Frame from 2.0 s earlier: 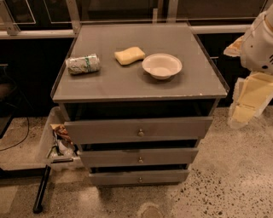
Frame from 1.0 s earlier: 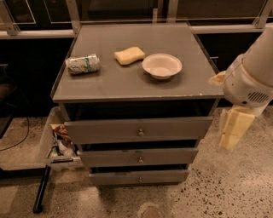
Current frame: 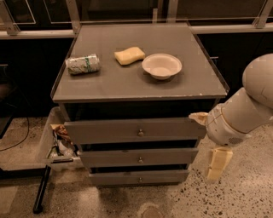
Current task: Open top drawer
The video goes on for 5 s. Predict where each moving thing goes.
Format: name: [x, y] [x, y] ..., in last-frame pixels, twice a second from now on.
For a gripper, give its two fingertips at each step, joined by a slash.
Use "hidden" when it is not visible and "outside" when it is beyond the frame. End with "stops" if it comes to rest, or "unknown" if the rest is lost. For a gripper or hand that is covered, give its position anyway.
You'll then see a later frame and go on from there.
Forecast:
robot gripper: [189, 116]/[211, 181] [188, 116]/[207, 179] [183, 117]/[195, 173] [184, 114]/[191, 168] [183, 113]/[189, 166] [182, 108]/[187, 158] [180, 105]/[183, 152] [176, 105]/[180, 148] [174, 109]/[177, 145] [174, 113]/[176, 141] [174, 117]/[175, 138]

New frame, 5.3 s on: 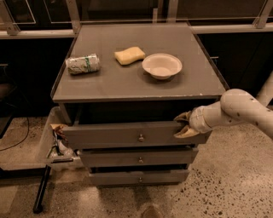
grey wooden drawer: [139, 122] [139, 122] [139, 122] [139, 126] [139, 133] [139, 133] [139, 133] [139, 137] [139, 141] [140, 144] [140, 144]
robot gripper: [174, 120]/[174, 136] [174, 120]/[174, 136] [174, 119]/[175, 137] [177, 125]/[180, 145] [181, 137]/[183, 153] [183, 125]/[194, 166] [180, 127]/[192, 171] [181, 140]/[187, 164] [184, 149]/[188, 165] [188, 155]/[193, 172] [188, 155]/[192, 172]

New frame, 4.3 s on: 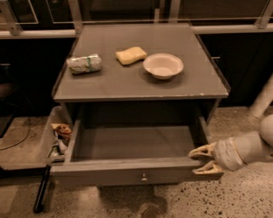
grey wooden drawer: [140, 144] [140, 144] [140, 144] [140, 146] [140, 149] [141, 152] stops
robot gripper: [189, 155]/[193, 172] [188, 155]/[192, 172] [189, 152]/[201, 186] [191, 153]/[208, 201] [196, 165]/[207, 201] [198, 172]/[204, 190] [198, 172]/[204, 189] [197, 169]/[206, 192] [196, 160]/[214, 203] [195, 151]/[222, 213] [190, 138]/[221, 206]

